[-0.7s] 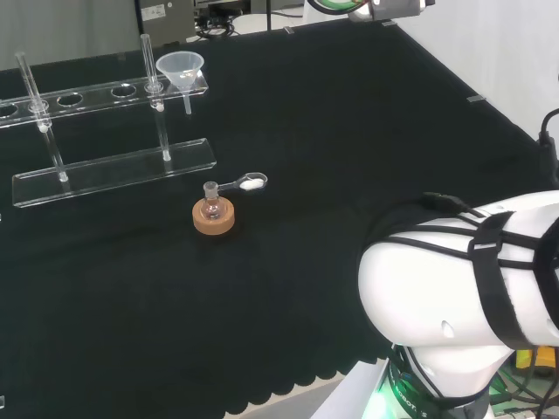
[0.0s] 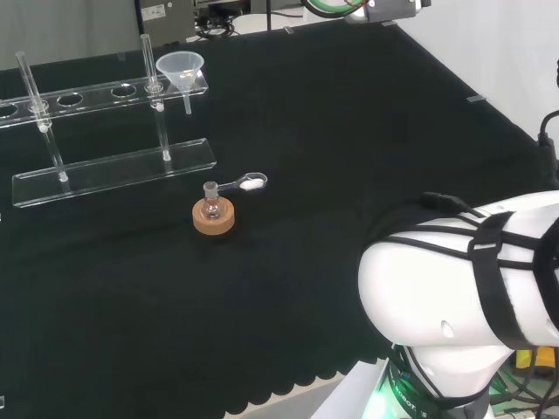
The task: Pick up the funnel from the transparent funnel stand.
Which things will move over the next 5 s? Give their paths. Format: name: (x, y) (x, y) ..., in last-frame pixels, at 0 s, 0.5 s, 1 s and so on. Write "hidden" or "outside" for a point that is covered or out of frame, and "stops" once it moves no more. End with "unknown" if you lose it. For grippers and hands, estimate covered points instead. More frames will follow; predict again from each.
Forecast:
robot's hand: outside outside outside outside (214, 9) (194, 24) (183, 45) (167, 53) (164, 57) (168, 63) (168, 65)

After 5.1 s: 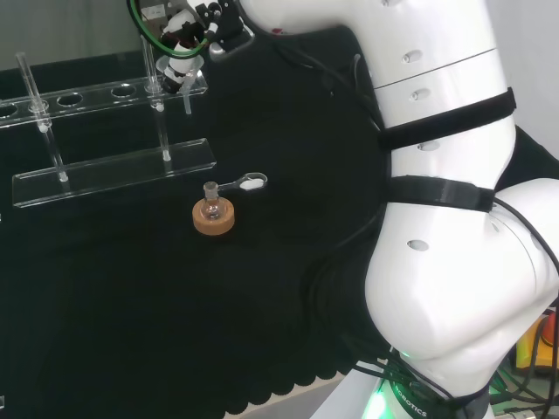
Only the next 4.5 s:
translucent plastic funnel: (182, 73) (182, 73) (181, 73) (181, 72) (181, 72) (181, 71) (181, 71) (181, 62) (180, 42) (179, 21)
robot's hand: (168, 65) (170, 62) (182, 67) (185, 67) (184, 65) (182, 66) (183, 68) (189, 67) (176, 45) (178, 19)

